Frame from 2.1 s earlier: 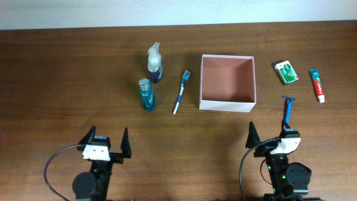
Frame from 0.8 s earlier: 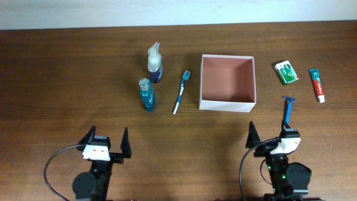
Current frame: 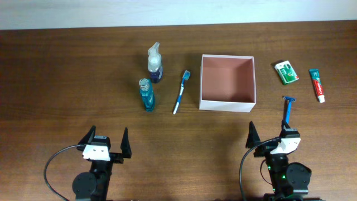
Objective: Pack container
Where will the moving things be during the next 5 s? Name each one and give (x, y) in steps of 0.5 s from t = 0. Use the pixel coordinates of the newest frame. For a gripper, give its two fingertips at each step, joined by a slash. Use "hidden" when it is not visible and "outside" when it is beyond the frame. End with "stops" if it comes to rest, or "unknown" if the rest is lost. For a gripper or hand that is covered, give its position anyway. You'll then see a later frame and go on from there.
robot's left gripper: (95, 127)/(125, 129) (95, 127)/(125, 129) (94, 126)/(124, 128) (98, 121)/(129, 126) (76, 118)/(118, 128) (100, 78)/(133, 95) (114, 50)/(140, 58) (119, 79)/(149, 78) (117, 83)/(148, 79) (129, 87)/(156, 85) (129, 91)/(156, 89)

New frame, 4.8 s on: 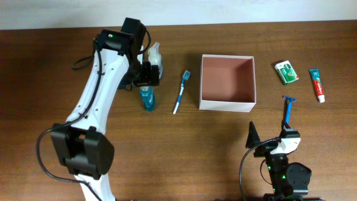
teal mouthwash bottle: (147, 95) (147, 95) (147, 95) (147, 95) (147, 95) (147, 95) (146, 96) (151, 84) (169, 66) (194, 63) (219, 60)
robot's left gripper: (127, 88)/(154, 85) (131, 92)/(158, 90) (132, 90)/(158, 89) (137, 91)/(152, 90) (138, 92)/(151, 91) (139, 95)/(153, 93) (142, 94)/(151, 93) (141, 84)/(151, 84) (177, 60)/(188, 60) (217, 47)/(228, 49) (215, 60)/(225, 62)

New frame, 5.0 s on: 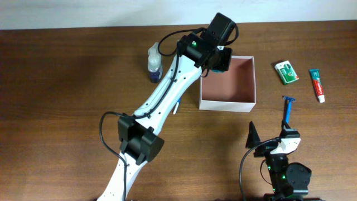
teal mouthwash bottle: (219, 60) (216, 65) (213, 68) (211, 66) stops
robot's left gripper: (215, 60)/(225, 62) (211, 69)/(221, 70) (208, 69)/(218, 71) (207, 69)/(217, 70) (207, 68)/(216, 69) (206, 65)/(217, 67) (206, 63)/(218, 65) (192, 35)/(212, 37) (145, 39)/(166, 40) (146, 54)/(166, 56) (140, 54)/(160, 57)

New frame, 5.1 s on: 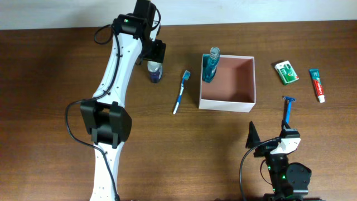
clear pump bottle with purple liquid: (155, 64) (155, 64) (155, 64) (154, 65) (153, 66) (164, 60) (185, 50) (206, 46) (230, 55) (235, 60) (232, 63)
robot's left gripper: (141, 55)/(160, 58) (142, 62)/(161, 65) (143, 58)/(162, 62) (147, 58)/(160, 61) (148, 60)/(159, 62) (147, 48)/(159, 51) (180, 30)/(192, 34) (201, 22)/(214, 28) (234, 30)/(247, 37) (236, 40)/(247, 46) (230, 49)/(240, 55)

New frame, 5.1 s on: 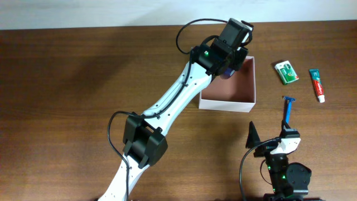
clear pump bottle with purple liquid: (231, 64) (229, 64) (227, 65) (227, 71) stops
robot's left gripper: (230, 48)/(241, 53) (227, 53)/(238, 59) (224, 52)/(234, 57) (224, 51)/(236, 57) (229, 36)/(243, 42) (200, 7)/(226, 16) (135, 26)/(167, 29) (101, 46)/(131, 40) (107, 56)/(134, 52) stops
robot's right gripper: (252, 123)/(281, 121) (252, 123)/(281, 121) (252, 123)/(281, 121) (252, 123)/(281, 121) (252, 123)/(281, 121) (252, 123)/(281, 121) (252, 123)/(281, 121) (252, 123)/(281, 121) (254, 120)/(283, 117) (270, 103)/(309, 95) (311, 54)/(351, 48)

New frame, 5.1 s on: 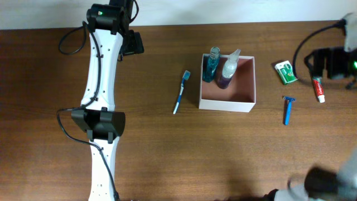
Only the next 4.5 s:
robot's right gripper: (306, 59)/(340, 53) (292, 61)/(318, 58) (290, 62)/(314, 57) (277, 71)/(299, 64) (277, 70)/(298, 63) (274, 78)/(294, 70) (275, 81)/(293, 73) (277, 80)/(292, 74) stops

